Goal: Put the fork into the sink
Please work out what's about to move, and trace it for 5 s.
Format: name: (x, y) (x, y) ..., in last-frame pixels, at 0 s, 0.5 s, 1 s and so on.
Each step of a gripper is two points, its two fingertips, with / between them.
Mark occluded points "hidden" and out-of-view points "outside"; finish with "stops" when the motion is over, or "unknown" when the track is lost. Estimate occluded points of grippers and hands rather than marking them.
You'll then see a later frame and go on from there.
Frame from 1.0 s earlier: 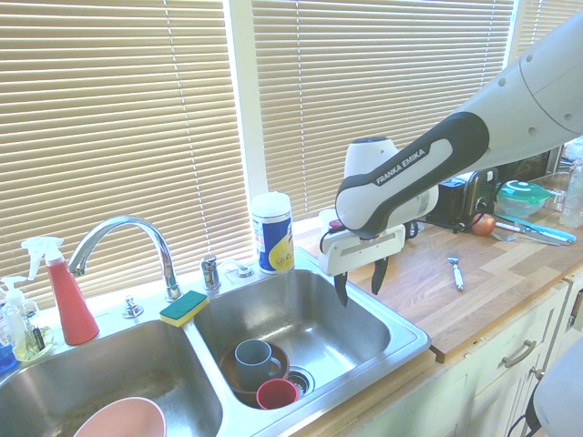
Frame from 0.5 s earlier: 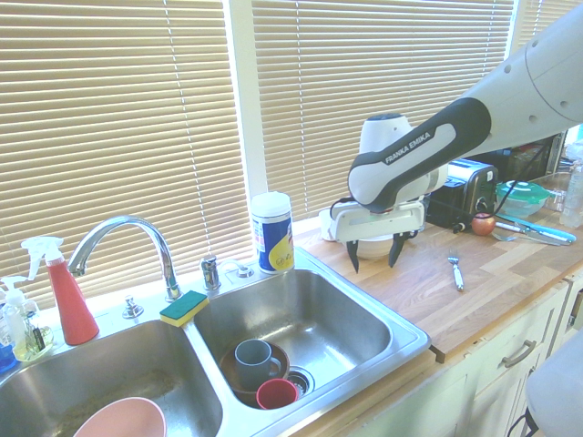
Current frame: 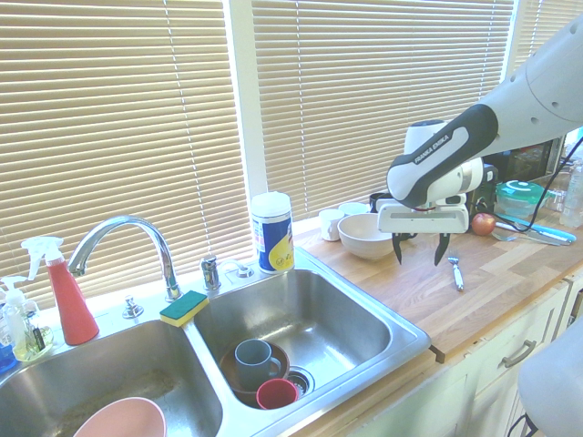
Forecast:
silver fork: (456, 271) (456, 271) (456, 271) (455, 270) (450, 269) (447, 265) (418, 276) (367, 301) (316, 327) (297, 344) (300, 355)
robot gripper: (401, 264)/(435, 265) (426, 265)/(459, 269) (431, 270)/(461, 275) (433, 276)/(460, 281) (437, 278)/(452, 281) (439, 276)/(447, 277) (413, 286)/(420, 287) (364, 311)/(372, 310) (315, 336)/(323, 333) (297, 353)/(305, 349) (300, 364)/(308, 360)

